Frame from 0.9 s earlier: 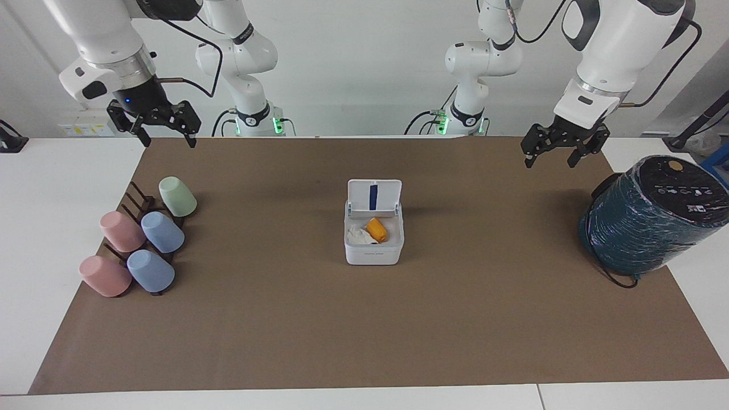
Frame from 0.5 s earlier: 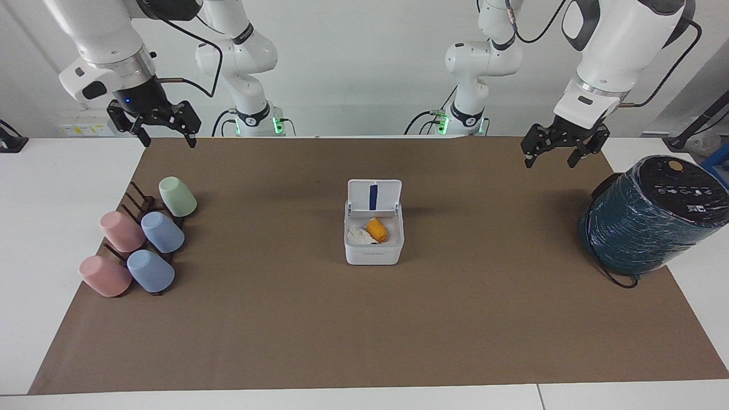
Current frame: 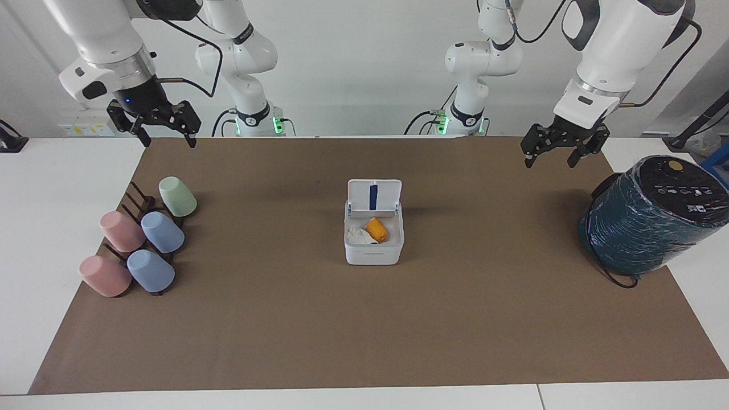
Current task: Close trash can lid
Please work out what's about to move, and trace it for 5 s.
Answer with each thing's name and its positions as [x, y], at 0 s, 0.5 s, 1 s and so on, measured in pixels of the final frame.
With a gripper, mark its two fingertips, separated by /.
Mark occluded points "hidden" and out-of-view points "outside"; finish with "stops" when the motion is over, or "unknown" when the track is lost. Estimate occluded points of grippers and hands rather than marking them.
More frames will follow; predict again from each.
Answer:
white trash can lid: [374, 196] [374, 196] [374, 196] [374, 196] [374, 196] [374, 196] [374, 199] [374, 204] [374, 209] [374, 214] [374, 218]
robot's left gripper: [533, 164]/[573, 162] [529, 164]/[568, 164] [478, 169]/[511, 165] [438, 174]/[442, 173] [409, 171]/[409, 171] [389, 176]/[389, 176] [381, 190]/[382, 190] [383, 210]/[383, 210] [391, 221]/[391, 221] [388, 224]/[388, 224] [380, 234]/[380, 234]

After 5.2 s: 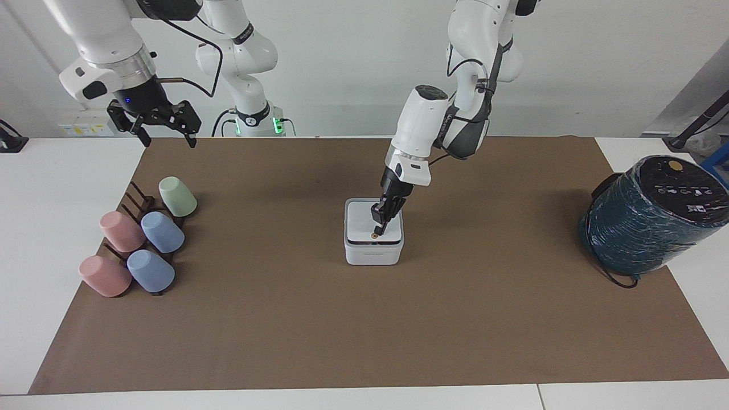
robot's left gripper: [380, 235]/[380, 235] [378, 239]/[378, 239] [378, 240]/[378, 239] [376, 241]/[376, 241] [383, 236]/[383, 236] [432, 220]/[433, 220] [515, 189]/[515, 189] [549, 157]/[549, 157] [537, 157]/[549, 156] [531, 157]/[569, 155] [538, 162]/[579, 162]

